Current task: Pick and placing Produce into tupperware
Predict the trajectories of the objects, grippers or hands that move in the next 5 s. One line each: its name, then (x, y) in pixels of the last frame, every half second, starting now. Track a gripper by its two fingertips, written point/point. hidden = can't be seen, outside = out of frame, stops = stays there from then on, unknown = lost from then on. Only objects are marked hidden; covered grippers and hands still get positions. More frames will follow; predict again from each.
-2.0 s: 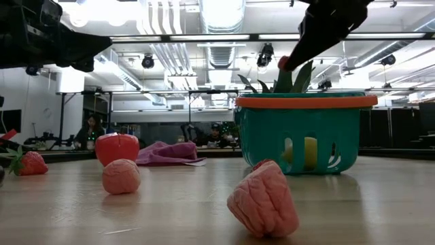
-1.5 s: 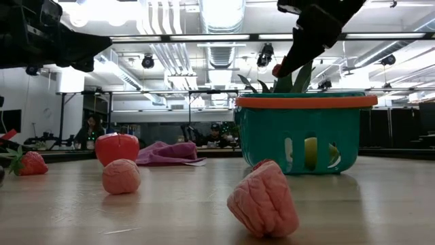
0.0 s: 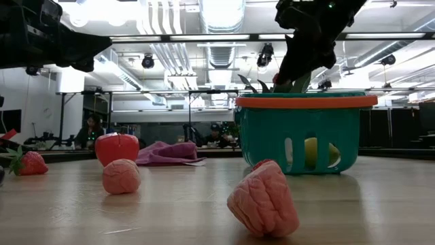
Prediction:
small pink ball-shaped fruit: (279, 80) (278, 77) (269, 79) hidden hidden hidden hidden hidden hidden hidden hidden
yellow-green lemon: (317, 153) (307, 153) (310, 153) (316, 153) (314, 153) (311, 153) (314, 153) (310, 153) (314, 153) stops
robot's right gripper: (279, 84)/(281, 85) (279, 84)/(281, 85) (268, 79)/(270, 81) (264, 102)/(267, 102) (265, 122)/(268, 121) (264, 128)/(267, 128) (258, 127)/(262, 126) (256, 126)/(261, 124) (252, 109)/(257, 109) (227, 22)/(234, 39) outside/(245, 1)

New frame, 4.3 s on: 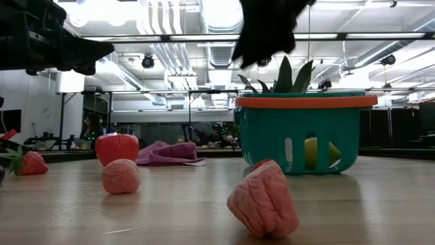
yellow-green lemon: (317, 153) (316, 153) (314, 153) (312, 153) (308, 153) (317, 153) (309, 153) (313, 152) (298, 152) hidden (292, 152)
robot's right gripper: (234, 62)/(241, 68) outside/(242, 9) outside (252, 27)/(247, 61) (253, 69)/(256, 88) (248, 105)/(259, 109) (243, 127)/(260, 124) (262, 157)/(277, 147) (255, 161)/(271, 152) (257, 140)/(276, 136) (293, 151)/(312, 143)

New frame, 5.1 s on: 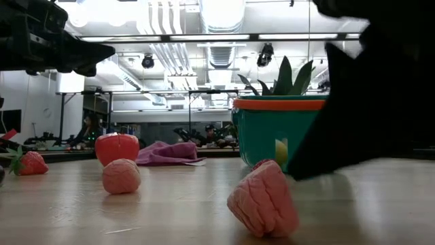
red berry: (266, 173) (266, 173) hidden hidden hidden hidden hidden hidden (252, 48) hidden hidden
yellow-green lemon: (292, 152) (288, 152) hidden hidden hidden hidden hidden (290, 152) (289, 152) (296, 152) (307, 152)
robot's right gripper: (293, 171)/(314, 159) (276, 189)/(303, 177) (254, 190)/(290, 177) (239, 179)/(276, 168) (241, 182)/(272, 172) (249, 186)/(270, 179) (254, 183)/(263, 180) (251, 153)/(260, 152) (240, 68)/(249, 73) outside outside

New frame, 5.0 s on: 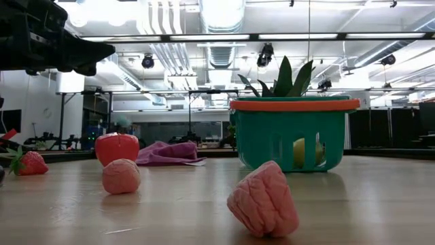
red berry: hidden hidden (271, 39) (269, 66) hidden hidden hidden hidden (278, 158) stops
yellow-green lemon: (307, 152) (301, 152) (295, 152) (302, 152) (307, 152) (304, 152) (299, 152) (307, 152) (303, 152) (301, 152) (308, 152)
robot's right gripper: outside outside (267, 36)/(269, 39) (262, 74)/(266, 74) (274, 96)/(278, 96) (275, 119)/(279, 118) (275, 126)/(279, 125) (274, 126)/(279, 124) (239, 82)/(249, 84) outside outside

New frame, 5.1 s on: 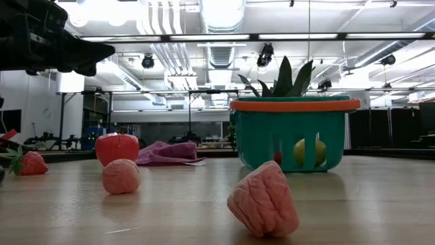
wrinkled pink chunk: (264, 200) (264, 200) (264, 200) (264, 200) (264, 200) (264, 200) (265, 199) (278, 203) (279, 191) (267, 84) hidden
robot's right gripper: outside outside/(288, 55) (303, 119)/(293, 135) (252, 207)/(269, 181) (241, 210)/(264, 184) (236, 238)/(264, 205) (249, 234)/(264, 214) (266, 235)/(269, 227) (268, 236)/(270, 228) (254, 93)/(256, 96) outside

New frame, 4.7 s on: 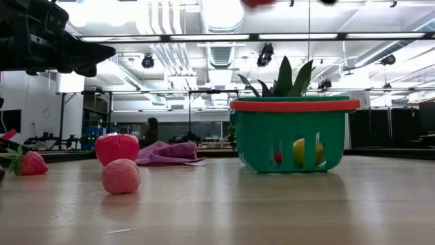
robot's right gripper: outside/(246, 6) outside outside outside outside outside outside outside outside outside outside

